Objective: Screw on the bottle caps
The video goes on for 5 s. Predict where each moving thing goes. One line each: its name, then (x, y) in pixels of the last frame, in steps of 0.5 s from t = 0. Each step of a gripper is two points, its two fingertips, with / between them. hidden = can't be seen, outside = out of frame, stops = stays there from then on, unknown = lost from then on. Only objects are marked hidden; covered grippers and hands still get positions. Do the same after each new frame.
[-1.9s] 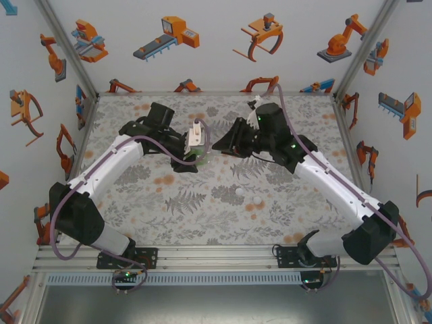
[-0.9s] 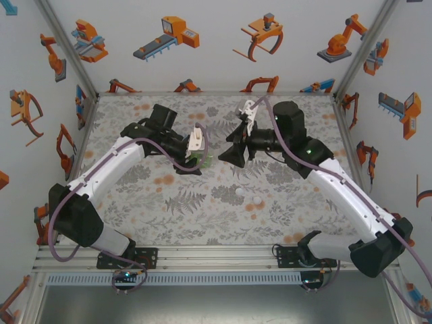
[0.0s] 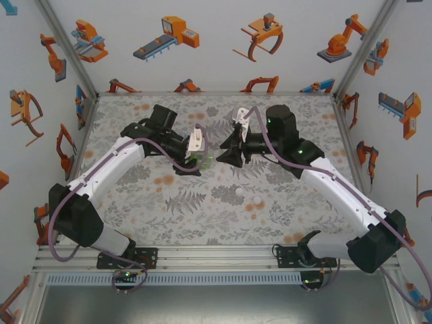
green-label bottle: (201, 159) (201, 159) (201, 156) (202, 153) (202, 152) (215, 146) (243, 134) (257, 128) (260, 129) stops
robot's left gripper: (209, 157)/(207, 170) (209, 157)/(207, 170) (207, 154)/(206, 167) (206, 149)/(206, 162) (205, 146)/(206, 160) (202, 136)/(206, 161) (184, 121)/(196, 144) (140, 120)/(162, 130) (143, 124)/(164, 131) (141, 122)/(162, 127) (142, 121)/(162, 125)
robot's right gripper: (214, 150)/(217, 139) (214, 148)/(217, 141) (220, 136)/(225, 139) (216, 132)/(223, 140) (218, 132)/(222, 137) (233, 128)/(238, 133) (253, 110)/(261, 112) (258, 107)/(266, 108) (260, 109)/(269, 109) (261, 104)/(272, 104) (239, 112)/(252, 111)

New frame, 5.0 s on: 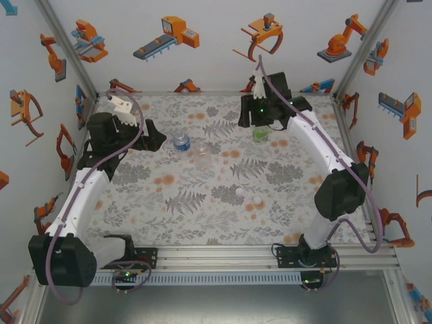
clear bottle: (202, 155) (202, 155) (202, 155) (203, 155) (204, 153) (211, 145) (215, 139) (214, 138) (213, 137) stops
robot's left gripper: (142, 121)/(163, 125) (142, 121)/(162, 125) (144, 123)/(164, 128) (150, 125)/(169, 132) (158, 127)/(176, 138) (182, 127)/(192, 147) (201, 130)/(206, 155) (213, 132)/(216, 151) (216, 133)/(218, 149) (217, 134)/(219, 148) (212, 132)/(215, 146)
robot's right gripper: (240, 112)/(252, 111) (208, 145)/(219, 136) (196, 149)/(205, 137) (192, 149)/(199, 140) (195, 142)/(202, 133) (205, 134)/(212, 123) (208, 130)/(215, 120) (208, 125)/(216, 118) (209, 123)/(217, 116) (209, 122)/(217, 116) (213, 124)/(222, 116)

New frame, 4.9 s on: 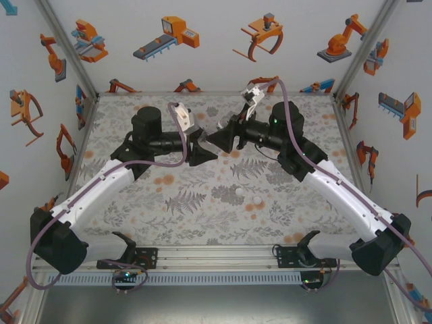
clear bottle: (213, 137) (201, 132) (189, 127) (184, 126) stops
white and blue cap: (239, 192) (239, 192) (239, 192) (239, 192) (239, 192) (239, 192) (237, 179) (235, 168) (234, 165) stops
robot's left gripper: (215, 134)/(218, 148) (192, 119)/(198, 131) (185, 120)/(192, 132) (185, 122)/(192, 134) stops
robot's right gripper: (211, 123)/(220, 116) (221, 126)/(233, 117) (226, 154)/(238, 149) (235, 174)/(246, 172) (234, 182)/(245, 182) (233, 183)/(242, 182) (231, 176)/(238, 175) (231, 154)/(237, 154) stops

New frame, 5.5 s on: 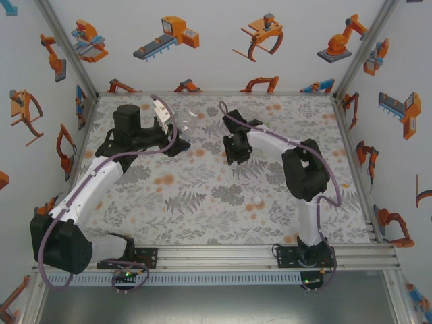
white and blue cap: (234, 165) (234, 165) (234, 165) (234, 165) (234, 165) (234, 165) (234, 165) (232, 164) (228, 163) stops
robot's right gripper: (228, 154)/(236, 153) (227, 153)/(235, 153) (227, 154)/(235, 153) (227, 155)/(235, 154) (227, 156)/(234, 155) (228, 154)/(237, 153) (228, 154)/(237, 153) (228, 156)/(237, 155) (225, 154)/(228, 154) (221, 152)/(225, 153) (226, 149)/(234, 152)

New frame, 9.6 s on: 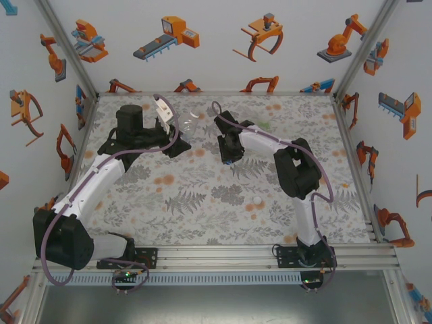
clear bottle: (186, 126) (186, 128) (192, 138) (196, 150) (197, 157) (197, 160) (197, 160) (196, 161) stops
white and blue cap: (228, 161) hidden hidden (229, 145) (224, 151) (221, 155) (218, 157) (216, 158) (214, 158) stops
robot's left gripper: (186, 127)/(192, 137) (185, 127)/(192, 137) (193, 137)/(198, 149) (198, 146)/(201, 160) (201, 154)/(202, 169) (201, 155)/(201, 170) (201, 157)/(201, 171) (201, 160)/(200, 175) (199, 160)/(199, 175) (197, 158)/(198, 173) (195, 159)/(195, 174)
robot's right gripper: (223, 153)/(230, 152) (225, 148)/(232, 147) (227, 132)/(233, 129) (226, 140)/(229, 132) (223, 147)/(224, 138) (219, 152)/(220, 143) (216, 154)/(216, 146) (215, 163)/(213, 153) (212, 158)/(212, 150) (210, 144)/(214, 142) (212, 144)/(217, 148)

